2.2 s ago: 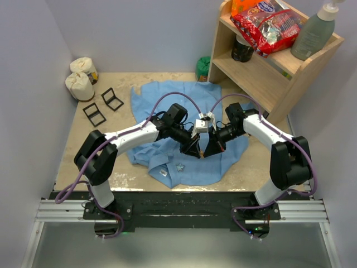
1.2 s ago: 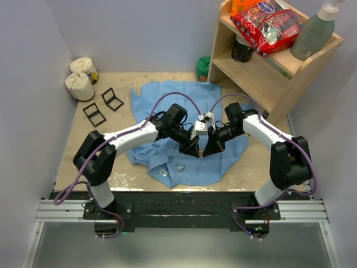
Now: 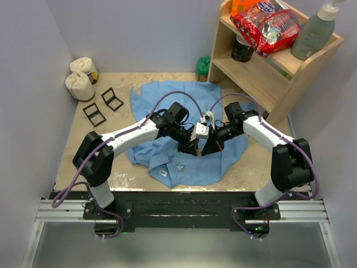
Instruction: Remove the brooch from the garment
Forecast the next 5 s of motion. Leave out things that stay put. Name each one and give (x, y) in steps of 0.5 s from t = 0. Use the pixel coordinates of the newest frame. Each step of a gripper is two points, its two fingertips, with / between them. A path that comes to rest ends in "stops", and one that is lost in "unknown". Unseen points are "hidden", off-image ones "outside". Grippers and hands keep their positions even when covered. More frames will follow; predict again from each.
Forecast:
orange brooch: (199, 152) (199, 152) (199, 151) (199, 151) (200, 150) (204, 141) (206, 127) (211, 120) (217, 113) (222, 103) (218, 104)
robot's left gripper: (198, 153)/(197, 156) (198, 153)/(197, 156) (198, 153)/(197, 155) (198, 152)/(197, 156) (196, 153)/(194, 160) (191, 147)/(190, 159) (188, 125)/(190, 136) (191, 131)/(190, 136) (193, 129)/(192, 129) (195, 112)/(193, 112) (195, 109)/(192, 110)
robot's right gripper: (202, 153)/(202, 153) (203, 153)/(203, 153) (203, 152)/(203, 152) (203, 152)/(203, 151) (206, 150)/(206, 150) (209, 143)/(209, 143) (210, 128)/(210, 127) (219, 116)/(219, 116) (221, 113)/(222, 112) (226, 107)/(226, 106) (219, 108)/(219, 108)

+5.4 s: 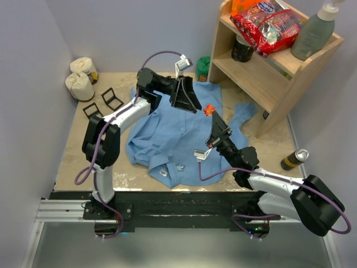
robot's left gripper: (202, 108)/(197, 111) (205, 112)/(202, 113) (212, 117)/(210, 118) (212, 118)/(210, 118) (210, 116)/(208, 116) (208, 113)/(206, 113) stops

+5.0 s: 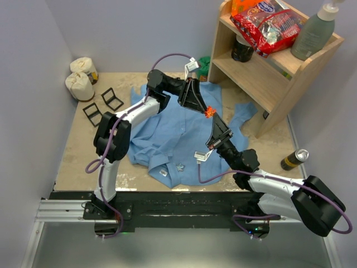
orange brooch: (210, 112) (208, 113) (206, 114) (206, 115) (201, 114) (173, 100) (153, 90) (133, 99) (118, 100) (109, 106) (103, 112)
robot's left gripper: (208, 110)/(205, 111) (209, 112)/(207, 113) (209, 112)/(207, 113) (208, 111)/(207, 112) (207, 110)/(206, 111) (174, 95)/(173, 95) (154, 82)/(154, 82) (129, 99)/(130, 98) (115, 99)/(116, 98) (101, 100)/(103, 99) (96, 111)/(97, 110)
robot's right gripper: (213, 113)/(213, 113) (210, 115)/(210, 115) (210, 116)/(210, 115) (210, 116)/(210, 116) (212, 115)/(214, 113) (226, 112)/(237, 104) (222, 121)/(234, 106) (221, 128)/(234, 112) (221, 129)/(234, 114) (223, 135)/(234, 118) (234, 136)/(246, 119)

